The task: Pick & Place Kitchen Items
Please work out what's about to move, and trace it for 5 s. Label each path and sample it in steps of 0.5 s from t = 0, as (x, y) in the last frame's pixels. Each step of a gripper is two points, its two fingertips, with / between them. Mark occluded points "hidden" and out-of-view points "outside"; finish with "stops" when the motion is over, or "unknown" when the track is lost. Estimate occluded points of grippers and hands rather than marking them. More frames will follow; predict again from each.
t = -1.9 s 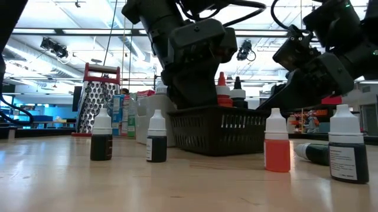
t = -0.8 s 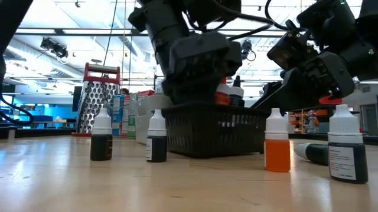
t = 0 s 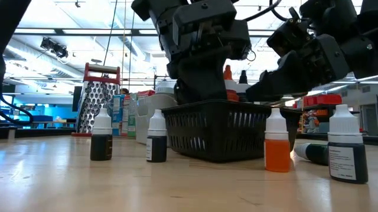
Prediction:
large bottle with blue nozzle: hidden (241, 73) (242, 24) (251, 12) hidden hidden hidden hidden hidden (246, 15) (235, 48)
robot's left gripper: (221, 128)/(227, 122) (223, 85)/(229, 74) (227, 37)/(233, 28) (239, 17)/(247, 10) outside outside outside outside (217, 27)/(231, 17) outside outside
robot's right gripper: (248, 92)/(239, 98) (248, 57)/(238, 68) outside outside outside outside outside outside outside outside (211, 51)/(202, 60)

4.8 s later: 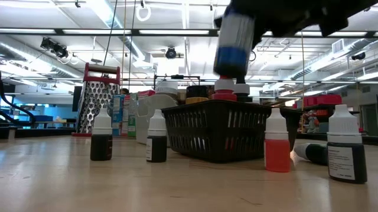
large bottle with blue nozzle: (235, 38) (236, 62) (237, 86) (236, 103) (235, 109) stops
robot's left gripper: outside outside outside outside outside (183, 7)/outside (173, 62)/(169, 45) (151, 89)/(143, 71) (134, 88)/(117, 75) (115, 132)/(93, 129) (113, 142)/(98, 139)
robot's right gripper: (236, 7)/(219, 24) (206, 61)/(199, 69) (231, 80)/(220, 87) (230, 89)/(218, 94) (238, 77)/(220, 84) outside/(256, 11) outside/(260, 14) outside/(260, 13) outside/(260, 15) stops

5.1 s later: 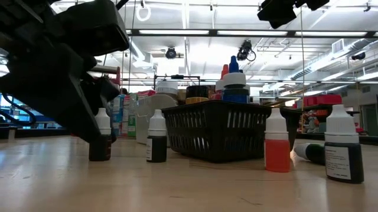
large bottle with blue nozzle: (235, 111) (235, 111) (235, 111) (235, 111) (235, 111) (235, 111) (235, 111) (235, 111) (235, 111) (238, 111) (250, 113)
black plastic basket: (230, 130) (230, 130) (230, 130) (230, 130) (230, 130) (230, 130) (230, 130) (230, 130) (230, 130) (233, 130) (244, 131)
small dark dropper bottle with dark label: (101, 136) (106, 131) (163, 95) (196, 84) (193, 98) hidden hidden hidden hidden hidden hidden
small dark dropper bottle with white label: (157, 137) (157, 137) (158, 137) (158, 137) (158, 137) (158, 137) (158, 137) (151, 138) (151, 137) (184, 103) (207, 90)
large bottle with red nozzle: (226, 113) (226, 113) (226, 113) (226, 113) (226, 113) (226, 113) (226, 113) (226, 113) (226, 113) (228, 113) (238, 115)
robot's left gripper: (112, 142)/(98, 140) (117, 135)/(111, 133) (191, 68)/(190, 62) (198, 88)/(199, 84) (194, 96)/(196, 87) (171, 87)/(163, 71) (161, 115)/(151, 107) (165, 140)/(156, 137) (169, 136)/(164, 134) (207, 90)/(203, 86) (224, 85)/(224, 85)

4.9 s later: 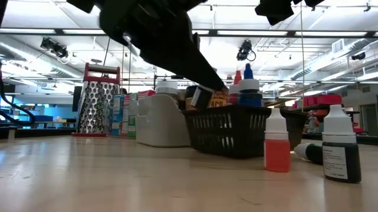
large bottle with blue nozzle: (250, 112) (251, 113) (252, 113) (252, 113) (252, 113) (252, 113) (252, 113) (247, 113) (236, 112) (229, 124) (227, 127)
small dark green dropper bottle: (316, 153) (316, 153) (316, 153) (316, 153) (316, 153) (316, 153) (316, 153) (316, 153) (322, 153) (318, 116) (290, 95)
robot's left gripper: (222, 87)/(221, 86) (234, 75)/(235, 74) (229, 91)/(230, 89) (222, 84)/(222, 78) (197, 38)/(185, 24) outside outside outside outside stops
robot's right gripper: outside/(258, 12) outside/(256, 8) outside/(250, 3) outside/(251, 14) outside/(251, 15) (333, 10)/(288, 36) outside/(358, 134) (361, 160)/(306, 141) (348, 170)/(308, 160) (333, 145)/(312, 140) (253, 62)/(245, 60)

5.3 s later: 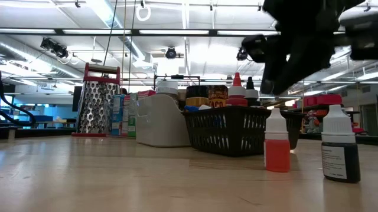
large bottle with blue nozzle: (227, 127) (227, 127) (227, 127) (227, 127) (227, 127) (227, 127) (233, 122) (255, 103) (257, 99) (250, 96) (244, 93)
black plastic basket: (242, 131) (242, 131) (242, 131) (242, 131) (242, 131) (242, 131) (244, 131) (255, 131) stops
large bottle with red nozzle: (237, 115) (237, 115) (237, 115) (237, 115) (237, 115) (237, 115) (239, 115) (247, 115) (247, 115) (245, 115) (243, 115)
robot's left gripper: outside outside outside (200, 67)/(197, 64) (201, 104)/(198, 107) (195, 111)/(192, 113) (196, 110)/(195, 111) (219, 76)/(219, 76) (224, 71)/(224, 71) (214, 54)/(214, 55) (208, 60)/(208, 60)
robot's right gripper: (275, 93)/(265, 92) (274, 105)/(260, 103) (272, 99)/(259, 97) (275, 94)/(263, 94) (271, 91)/(260, 91) (270, 90)/(258, 89) (270, 90)/(258, 89) (267, 86)/(256, 86) (271, 56)/(264, 61) (278, 50)/(270, 56) (279, 51)/(271, 57)

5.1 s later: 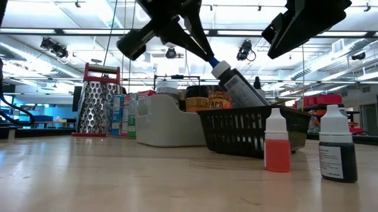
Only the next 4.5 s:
large bottle with blue nozzle: (242, 92) (243, 91) (242, 91) (236, 94) (232, 93) (233, 92) (235, 91) (241, 88) (246, 84) (247, 83)
black plastic basket: (255, 131) (255, 131) (240, 130) (233, 130) stops
large bottle with red nozzle: (242, 115) (242, 115) (232, 115) (226, 115) (224, 115) (224, 115) (225, 115) (225, 115) (227, 115) (229, 115)
large bottle with black nozzle: (257, 117) (257, 117) (249, 116) (246, 115) (247, 115) (247, 115) (247, 115) hidden hidden hidden
robot's left gripper: (211, 58)/(210, 58) (213, 56)/(213, 56) (213, 56)/(213, 56) (207, 59)/(206, 59) (205, 57)/(205, 57) (205, 58)/(204, 58) (206, 57)/(205, 57) (210, 52)/(210, 53) (214, 48)/(213, 49) (221, 42)/(220, 43)
robot's right gripper: (279, 51)/(271, 57) (297, 97)/(294, 96) (294, 120)/(294, 120) (289, 110)/(289, 110) (263, 65)/(262, 66) (246, 40)/(244, 43) (241, 62)/(235, 72) (238, 71)/(229, 81) (229, 74)/(222, 82) (231, 75)/(224, 82)

